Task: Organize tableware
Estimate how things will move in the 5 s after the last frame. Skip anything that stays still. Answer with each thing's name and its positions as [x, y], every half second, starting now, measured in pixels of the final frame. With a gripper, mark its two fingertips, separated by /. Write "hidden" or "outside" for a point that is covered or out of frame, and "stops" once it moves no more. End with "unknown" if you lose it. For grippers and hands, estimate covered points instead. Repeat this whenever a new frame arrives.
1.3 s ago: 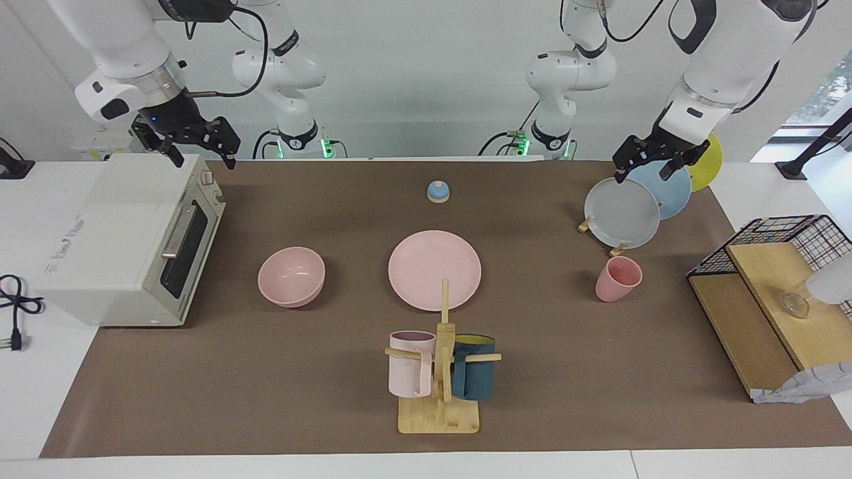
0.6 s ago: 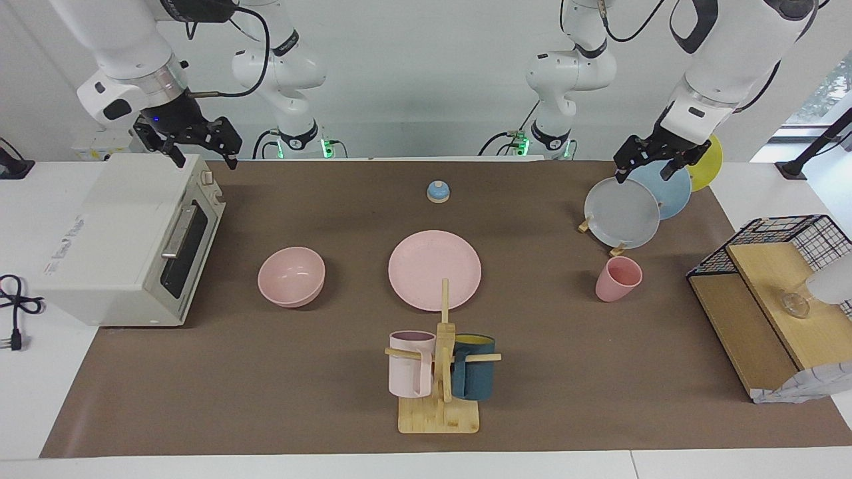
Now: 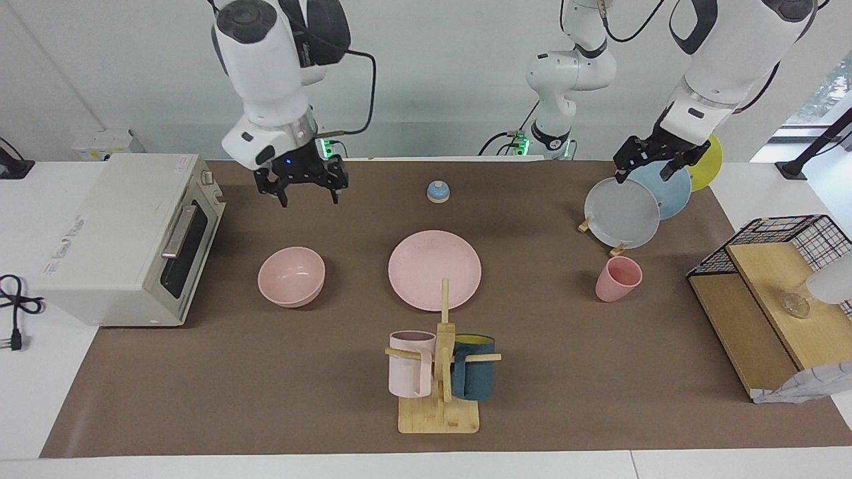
pink bowl: [292, 277] [292, 277] [292, 277] [290, 278] [316, 253] [417, 252] [441, 254] stops
pink handleless cup: [618, 279] [618, 279] [618, 279] [618, 279] [618, 279] [618, 279] [618, 279] [618, 279] [618, 279] [619, 281] [625, 256]
robot's left gripper: [621, 181]/[663, 178] [621, 181]/[663, 178] [621, 181]/[662, 178] [621, 181]/[663, 178] [620, 183]/[660, 180] [608, 236]/[647, 233] [594, 281]/[631, 278] [592, 280]/[627, 276] [592, 282]/[620, 279] [606, 280]/[607, 279] [613, 255]/[614, 255]
robot's right gripper: [286, 204]/[333, 201] [307, 267]/[348, 264] [313, 271]/[344, 269] [318, 271]/[326, 270] [343, 250]/[345, 249] [455, 253]/[456, 253] [469, 256]/[470, 256] [461, 262]/[463, 263] [465, 261]/[467, 261] [457, 260]/[475, 262] [425, 240]/[465, 244]

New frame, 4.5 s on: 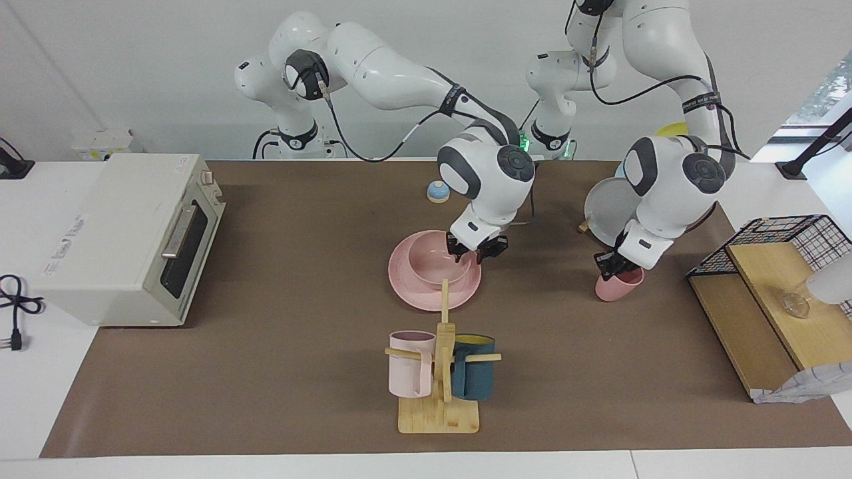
pink handleless cup: [619, 281] [625, 255] [555, 221] [467, 203] [450, 222] [438, 240] [438, 252] stops
robot's left gripper: [606, 280]/[607, 279] [612, 253]/[614, 253] [538, 217]/[540, 216] [445, 200]/[447, 200] [419, 223]/[421, 222] [420, 239]/[421, 239] [422, 251]/[424, 250] [422, 256]/[424, 255] [409, 258]/[438, 250] [441, 244]/[478, 234] [557, 230]/[598, 225]
robot's right gripper: [456, 260]/[476, 261] [424, 239]/[464, 243] [317, 230]/[364, 235] [219, 203]/[268, 208] [165, 189]/[213, 193] [162, 177]/[210, 180] stops

